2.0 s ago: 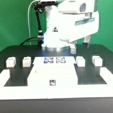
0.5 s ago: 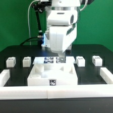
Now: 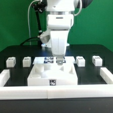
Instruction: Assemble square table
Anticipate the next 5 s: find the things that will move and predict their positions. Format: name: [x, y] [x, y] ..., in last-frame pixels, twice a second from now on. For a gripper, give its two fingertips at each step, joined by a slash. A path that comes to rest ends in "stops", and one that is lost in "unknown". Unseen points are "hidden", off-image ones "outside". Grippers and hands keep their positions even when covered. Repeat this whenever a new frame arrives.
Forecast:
white square tabletop: [53, 75] [53, 75] [53, 75] [53, 75] [53, 75] [52, 75] [51, 75] [59, 76] [67, 76] [74, 77] [82, 78]
gripper: [60, 64]/[61, 58] [59, 64]/[60, 58] [56, 65]/[57, 59] [57, 71]/[58, 64] [56, 70]/[57, 66] [56, 68]/[57, 68] [56, 68]/[57, 68] [62, 69]/[62, 69] [62, 69]/[62, 69] [73, 70]/[73, 70] [81, 71]/[81, 70]

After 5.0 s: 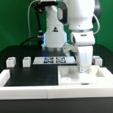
gripper: [81, 71]/[81, 70] [82, 72]/[82, 71] [83, 74]/[81, 69] [83, 74]/[81, 68] [83, 62]/[84, 58] [84, 60]/[87, 56] [80, 60]/[91, 57] [87, 58]/[101, 56] [88, 58]/[103, 57] [92, 58]/[108, 56] [92, 57]/[107, 56]

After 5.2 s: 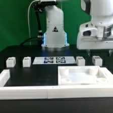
white table leg: [97, 61] [97, 61] [97, 61] [97, 61] [99, 61] [99, 61] [96, 57] [95, 56] [97, 53] [100, 45] [102, 43]
gripper: [92, 56]/[107, 56] [91, 55]/[105, 55] [91, 58]/[105, 58] [91, 59]/[105, 58] [94, 59]/[104, 59] [96, 59]/[102, 59] [92, 56]/[99, 56] [92, 54]/[99, 54] [92, 52]/[99, 52] [95, 46]/[103, 45] [98, 44]/[106, 43]

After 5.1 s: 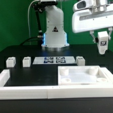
white table leg: [103, 42] [106, 46] [103, 51] [102, 55] [102, 58] [103, 61] [103, 65] [102, 69] stops
gripper: [98, 43]/[106, 41] [103, 42]/[111, 40] [98, 51]/[106, 50] [96, 52]/[104, 51] [95, 58]/[104, 57] [95, 58]/[104, 57] [97, 64]/[105, 63] [96, 69]/[105, 68] [96, 69]/[104, 68] [91, 70]/[109, 68] [91, 67]/[110, 65]

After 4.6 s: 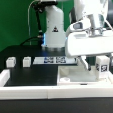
white square tabletop: [82, 78] [82, 78] [82, 78] [82, 78] [82, 78] [82, 78] [82, 78] [83, 78] [83, 78] stops
white table leg: [102, 69] [102, 69] [102, 69] [102, 69] [102, 69] [103, 69] [103, 69] [103, 69] [104, 69] [105, 70] [106, 70]
gripper: [90, 70]/[109, 68] [91, 66]/[110, 64] [92, 63]/[111, 61] [92, 66]/[111, 62] [94, 66]/[112, 61] [99, 65]/[111, 62] [100, 65]/[109, 63] [99, 65]/[109, 64] [96, 64]/[106, 64] [100, 63]/[107, 65] [96, 63]/[111, 65]

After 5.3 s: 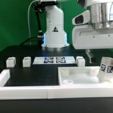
white table leg: [107, 70] [107, 70] [106, 70] [106, 70] stops
gripper: [95, 63]/outside [96, 64]/outside [96, 65]/outside [101, 65]/[111, 64] [101, 64]/[111, 64] [100, 64]/[110, 65] [102, 64]/[109, 65] [99, 64]/[112, 66] [97, 64]/outside [96, 65]/outside [96, 66]/outside

